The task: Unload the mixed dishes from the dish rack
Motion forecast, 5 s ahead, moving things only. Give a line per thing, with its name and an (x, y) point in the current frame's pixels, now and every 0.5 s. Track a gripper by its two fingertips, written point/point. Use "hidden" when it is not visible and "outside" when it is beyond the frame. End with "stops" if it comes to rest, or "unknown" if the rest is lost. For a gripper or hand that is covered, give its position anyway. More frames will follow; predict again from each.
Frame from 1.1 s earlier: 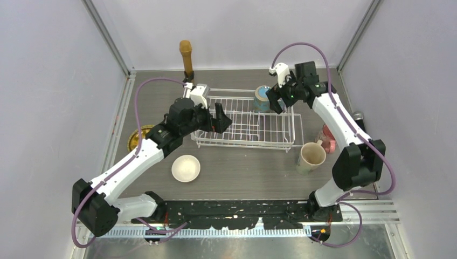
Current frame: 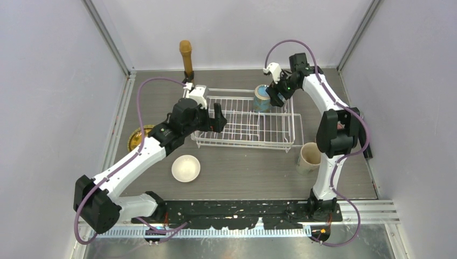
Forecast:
blue patterned mug with orange interior: (263, 99) (262, 98) (260, 98) (259, 98) (257, 89) (253, 73) (245, 70) (239, 69) (233, 73) (226, 76) (222, 90)
robot's left gripper: (206, 117)/(226, 120) (203, 116)/(224, 119) (201, 115)/(222, 118) (201, 115)/(222, 117) (200, 115)/(221, 117) (198, 117)/(218, 121) (197, 111)/(217, 111) (198, 96)/(216, 94) (203, 86)/(218, 85) (213, 82)/(215, 82) (209, 94)/(209, 93)
robot's right gripper: (272, 105)/(280, 92) (274, 105)/(277, 97) (272, 106)/(273, 103) (271, 104)/(273, 100) (264, 102)/(266, 99) (254, 79)/(256, 80) (250, 74)/(249, 77) (246, 78)/(245, 80) (240, 84)/(239, 86) (232, 88)/(231, 90) (229, 89)/(234, 94)

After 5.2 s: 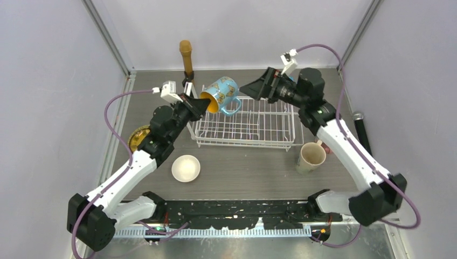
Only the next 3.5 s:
blue patterned mug with orange interior: (221, 95) (223, 108) (247, 140) (262, 163) (273, 171) stops
robot's left gripper: (207, 99)/(208, 99) (208, 109)/(209, 109) (238, 129)/(239, 130) (256, 155)/(256, 155) (270, 162)/(271, 163) (265, 156)/(274, 170) (256, 139)/(271, 156) (195, 113)/(217, 116)
robot's right gripper: (240, 89)/(251, 91) (263, 99)/(283, 100) (284, 100)/(307, 103) (297, 103)/(321, 108) (299, 105)/(324, 111) (299, 105)/(324, 111) (299, 106)/(323, 112) (307, 105)/(331, 114)

